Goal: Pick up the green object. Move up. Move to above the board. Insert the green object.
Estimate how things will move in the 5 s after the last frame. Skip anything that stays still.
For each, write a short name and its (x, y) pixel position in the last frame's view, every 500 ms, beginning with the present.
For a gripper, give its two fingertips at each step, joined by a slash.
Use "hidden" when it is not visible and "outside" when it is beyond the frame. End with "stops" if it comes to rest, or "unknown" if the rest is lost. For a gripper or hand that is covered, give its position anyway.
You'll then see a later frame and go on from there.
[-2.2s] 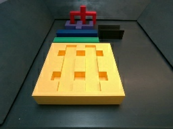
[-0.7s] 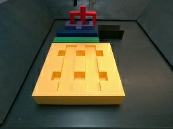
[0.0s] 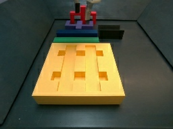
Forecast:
green rectangular bar: (76, 43) (76, 43) (76, 43) (76, 43) (76, 43) (76, 43) (77, 42) (78, 42) (78, 40) (78, 37) (78, 34)
white robot gripper: (77, 13)/(88, 20) (77, 25)/(81, 34) (75, 33)/(74, 43) (74, 37)/(74, 47) (74, 38)/(73, 47) (73, 38)/(72, 47) (73, 39)/(72, 48) (74, 40)/(74, 46) (74, 39)/(74, 43) (74, 35)/(74, 40) (75, 32)/(75, 37)

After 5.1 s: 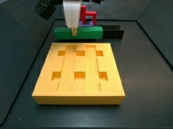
green rectangular bar: (78, 33) hidden hidden hidden hidden hidden hidden hidden (66, 9) (62, 31) (67, 48)
white robot gripper: (75, 32)/(75, 36) outside outside outside outside outside outside outside (58, 6)/(76, 9) (53, 29)/(70, 32) (58, 48)/(75, 49)

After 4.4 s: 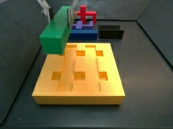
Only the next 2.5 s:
green rectangular bar: (61, 28) (66, 45) (67, 53) (68, 60) (66, 64) (66, 65)
white robot gripper: (51, 25)/(69, 28) (57, 44)/(74, 46) (59, 53)/(75, 54) (61, 59)/(76, 60) (59, 63)/(74, 64) (59, 65)/(74, 66)

